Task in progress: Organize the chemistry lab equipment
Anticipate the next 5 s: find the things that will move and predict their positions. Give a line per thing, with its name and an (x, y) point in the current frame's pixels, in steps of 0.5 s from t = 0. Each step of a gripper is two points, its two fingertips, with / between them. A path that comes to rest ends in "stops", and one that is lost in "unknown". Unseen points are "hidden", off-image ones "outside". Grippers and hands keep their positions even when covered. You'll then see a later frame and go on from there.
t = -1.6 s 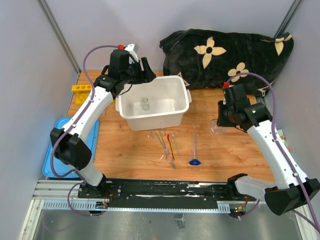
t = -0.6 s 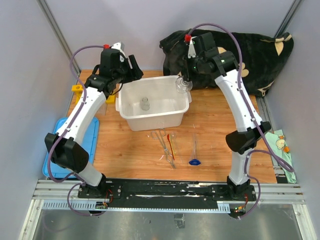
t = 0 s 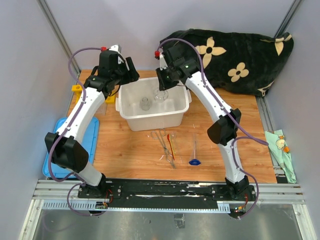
clear glass flask: (161, 94) (159, 97) (158, 100) stops
robot's left gripper: (126, 78)/(138, 75) (125, 79)/(137, 76) (125, 80)/(137, 77) (124, 80)/(136, 77) (124, 80)/(136, 77) (124, 80)/(136, 77) (126, 81)/(138, 78) (127, 68)/(138, 65) (130, 72)/(141, 69) (131, 78)/(142, 76) (128, 77)/(139, 74)
robot's right gripper: (161, 90)/(163, 89) (158, 95)/(161, 94) (156, 94)/(159, 93) (157, 98)/(159, 97) (157, 98)/(159, 97) (156, 99)/(162, 96) (158, 86)/(165, 82) (203, 80)/(210, 79) (205, 133)/(211, 132) (195, 134)/(201, 134) (193, 136)/(198, 135)

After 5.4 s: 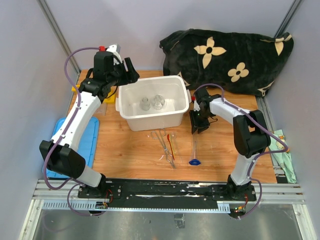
graduated cylinder with blue base: (194, 149) (195, 149) (195, 149) (196, 148) (200, 139) (207, 133) (211, 122) (209, 107) (200, 91) (185, 83) (171, 88)
robot's right gripper: (193, 133)/(197, 133) (193, 134)/(197, 134) (193, 134)/(197, 134) (194, 135)/(196, 134) (200, 118)/(203, 118) (209, 115)/(213, 115) (214, 106)/(218, 105) (212, 86)/(216, 85) (202, 70)/(205, 69) (181, 62)/(185, 61) (167, 71)/(169, 69)

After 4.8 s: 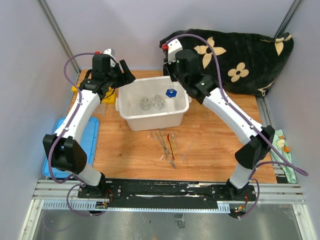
graduated cylinder with blue base: (171, 87) (169, 91) (169, 94) (170, 96) (171, 98) (172, 98) stops
robot's left gripper: (124, 81)/(134, 77) (122, 81)/(133, 77) (122, 79)/(133, 75) (121, 79)/(132, 75) (121, 80)/(132, 76) (121, 81)/(132, 77) (121, 81)/(132, 77) (122, 80)/(132, 76) (130, 86)/(140, 85) (158, 115)/(167, 118) (138, 87)/(149, 85)
robot's right gripper: (170, 69)/(172, 67) (166, 74)/(169, 73) (169, 75)/(172, 74) (171, 85)/(173, 84) (171, 84)/(174, 83) (170, 86)/(175, 85) (171, 83)/(176, 81) (178, 68)/(184, 67) (198, 71)/(205, 69) (212, 106)/(218, 104) (195, 143)/(199, 141)

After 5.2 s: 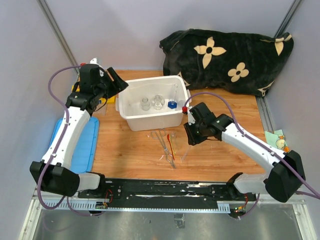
small clear funnel: (174, 138) (174, 138) (174, 138) (178, 139) (183, 140) (188, 141) (177, 127) (165, 112) (157, 103) hidden hidden
clear plastic pipette: (187, 151) (187, 151) (187, 151) (192, 151) (199, 151) (205, 151) (210, 151) (215, 150) (219, 149) stops
robot's left gripper: (118, 89)/(127, 84) (111, 88)/(120, 82) (109, 87)/(118, 81) (109, 87)/(118, 81) (109, 88)/(118, 81) (111, 87)/(120, 81) (114, 82)/(123, 75) (113, 74)/(122, 68) stops
robot's right gripper: (189, 143)/(193, 141) (185, 148)/(187, 146) (177, 144)/(180, 143) (175, 146)/(177, 145) (176, 146)/(177, 146) (181, 134)/(181, 134) (180, 106)/(181, 106) (164, 93)/(164, 93) (152, 97)/(153, 96) (153, 102)/(153, 102) (155, 109)/(155, 109)

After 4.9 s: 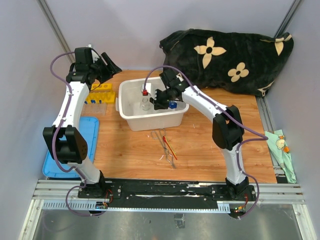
robot's right gripper: (155, 109)/(155, 108) (156, 111)/(156, 110) (156, 111)/(157, 111) (157, 112)/(157, 112) (157, 113)/(157, 112) (157, 115)/(157, 114) (158, 116)/(158, 116) (158, 116)/(158, 115) (158, 116)/(159, 114) (159, 115)/(159, 112) (159, 108)/(160, 105)

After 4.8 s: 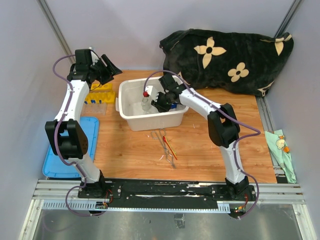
clear plastic pipette: (219, 149) (219, 149) (219, 149) (219, 149) (219, 149) (219, 149) (219, 149) (218, 139) (216, 108) (178, 92) (154, 108)
robot's right gripper: (159, 112)/(160, 109) (163, 93)/(164, 90) (206, 89)/(210, 87) (215, 140)/(218, 139) (215, 146)/(218, 146) (216, 143)/(219, 143) (217, 144)/(220, 144) (217, 144)/(217, 144) (214, 104)/(214, 103) (172, 78)/(172, 77) (146, 105)/(146, 105)

